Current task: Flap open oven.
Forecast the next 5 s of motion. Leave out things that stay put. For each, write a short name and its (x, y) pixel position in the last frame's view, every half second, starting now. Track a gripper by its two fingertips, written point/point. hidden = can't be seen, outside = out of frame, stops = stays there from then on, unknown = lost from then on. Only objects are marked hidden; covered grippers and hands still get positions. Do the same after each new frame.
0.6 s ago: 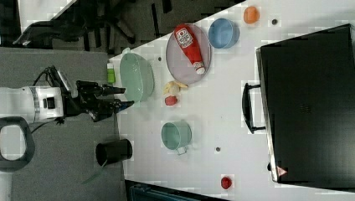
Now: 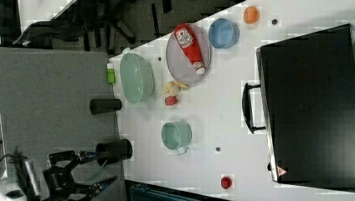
oven door with black handle: (265, 110) (265, 110) (265, 110) (265, 110) (265, 110) (264, 110) (262, 109) (259, 108) (255, 106) stops
black robot gripper: (108, 154)/(117, 178) (134, 142)/(139, 154) (167, 131)/(171, 136) (209, 119)/(215, 122) (231, 114)/(236, 116) (247, 113)/(253, 113) (255, 111)/(260, 111) (247, 110)/(252, 110) (241, 109)/(245, 109) (236, 110)/(240, 110) (232, 110)/(236, 110)

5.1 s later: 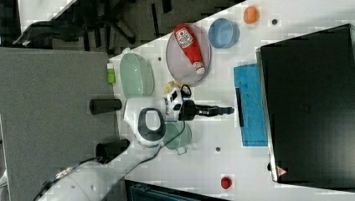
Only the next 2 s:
black robot gripper: (231, 110)/(235, 110) (172, 112)/(177, 114) (119, 113)/(124, 118) (126, 114)/(129, 119) (132, 114)/(134, 120)

